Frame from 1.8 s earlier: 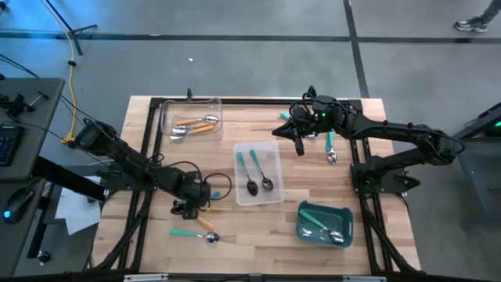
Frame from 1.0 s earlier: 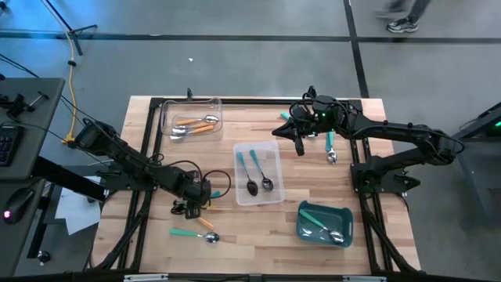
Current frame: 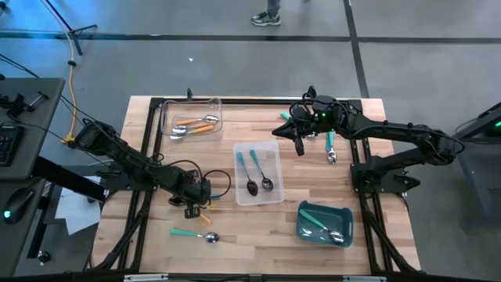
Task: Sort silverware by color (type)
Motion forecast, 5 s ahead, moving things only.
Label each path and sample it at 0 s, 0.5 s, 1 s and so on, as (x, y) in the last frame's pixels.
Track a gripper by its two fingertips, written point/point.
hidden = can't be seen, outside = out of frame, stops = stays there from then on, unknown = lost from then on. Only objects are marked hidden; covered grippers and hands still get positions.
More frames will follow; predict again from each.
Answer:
teal-handled black spoon: (195, 199) (192, 200) (199, 151) (193, 132) (202, 139) (210, 140) (227, 139) (241, 139) (246, 140) (250, 140) (252, 140)
robot's left gripper: (198, 201)/(198, 201) (197, 200)/(197, 200) (203, 150)/(203, 150) (196, 127)/(196, 127) (208, 138)/(208, 138) (208, 132)/(208, 132) (231, 135)/(231, 135) (244, 135)/(244, 135) (249, 138)/(249, 138) (255, 136)/(255, 136) (255, 136)/(255, 136)
robot's right gripper: (273, 133)/(273, 133) (273, 133)/(273, 133) (273, 133)/(273, 133) (272, 133)/(272, 133) (271, 133)/(271, 133) (269, 132)/(269, 132) (254, 136)/(254, 136) (253, 128)/(253, 126) (251, 133)/(251, 125) (251, 133)/(252, 126) (252, 132)/(252, 132)

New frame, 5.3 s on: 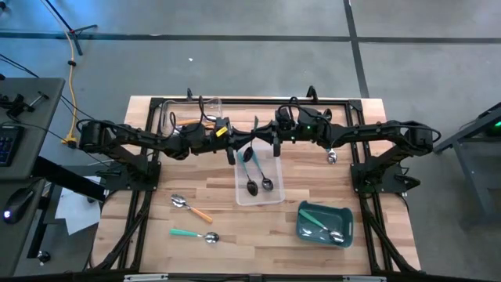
teal-handled black spoon: (252, 140) (255, 138) (260, 141) (265, 145) (269, 148) (265, 161) (261, 173) (259, 175) (257, 176) stops
robot's left gripper: (255, 136)/(255, 137) (248, 135)/(249, 140) (222, 137)/(222, 142) (215, 138)/(215, 139) (215, 138)/(215, 138) (215, 136)/(215, 136) stops
robot's right gripper: (252, 132)/(252, 132) (254, 130)/(254, 130) (270, 134)/(270, 134) (268, 139)/(268, 139) (268, 140)/(268, 140) (258, 153)/(258, 153) (255, 164)/(255, 164) (256, 167)/(256, 167) (256, 167)/(256, 166) (252, 165)/(255, 163) (269, 146)/(271, 142)

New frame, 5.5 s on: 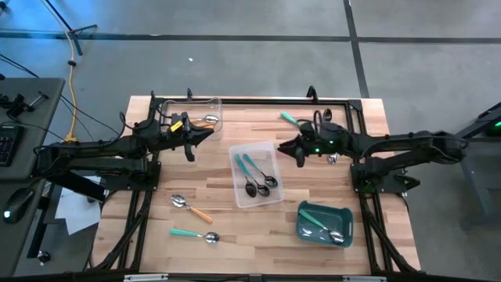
robot's right gripper: (278, 148)/(279, 145) (276, 136)/(276, 131) (276, 136)/(276, 131) (276, 136)/(276, 132) (276, 136)/(276, 136) (276, 137)/(276, 137) (276, 137)/(276, 137) (276, 137)/(276, 137) (276, 138)/(276, 138) (278, 122)/(278, 122) (303, 98)/(305, 97)

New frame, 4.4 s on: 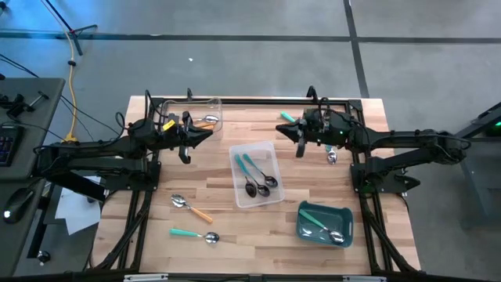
mint-handled silver spoon: (299, 125) (299, 125) (299, 125) (299, 125) (299, 125) (297, 119) (294, 111) (291, 103) (284, 126) (272, 128) (247, 143)
robot's left gripper: (213, 132)/(213, 132) (213, 131)/(213, 131) (213, 132)/(213, 132) (213, 132)/(213, 132) (214, 132)/(214, 132) (213, 130)/(213, 130) (213, 130)/(213, 130) (213, 131)/(213, 131) (214, 131)/(214, 131) (215, 133)/(215, 133) (222, 140)/(222, 140)
robot's right gripper: (276, 128)/(276, 128) (304, 98)/(305, 97) (296, 115)/(303, 112) (294, 126)/(302, 123) (296, 129)/(304, 127) (301, 128)/(302, 128) (301, 128)/(301, 127) (291, 107)/(291, 106) (283, 129)/(283, 129) (270, 131)/(271, 131) (246, 145)/(246, 144)

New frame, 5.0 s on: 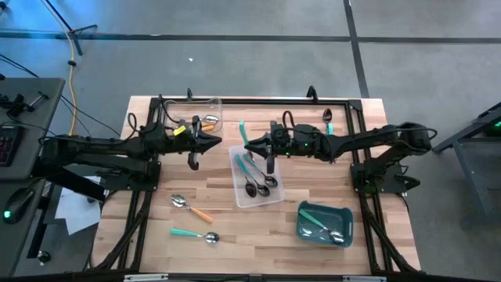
mint-handled silver spoon: (247, 143) (247, 142) (247, 142) (254, 145) (281, 153) (307, 168) (314, 191) (321, 213) stops
robot's right gripper: (246, 145)/(246, 144) (245, 145)/(245, 144) (245, 145)/(245, 144) (245, 146)/(245, 145) (285, 160)/(285, 160) (305, 162)/(305, 161) (323, 208)/(324, 208) (332, 228)/(332, 228) (330, 224)/(330, 224) (325, 220)/(325, 219) (325, 218)/(326, 215)

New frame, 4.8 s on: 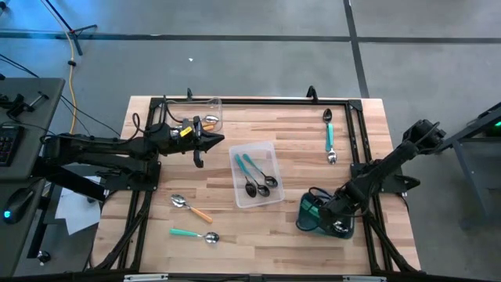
robot's right gripper: (325, 217)/(325, 217) (324, 218)/(327, 215) (324, 221)/(328, 215) (324, 222)/(329, 215) (331, 211)/(335, 202) (332, 192)/(335, 182) (331, 192)/(331, 192) (319, 192)/(319, 192) (285, 166)/(285, 166) (279, 142)/(279, 142) (280, 136)/(280, 136)

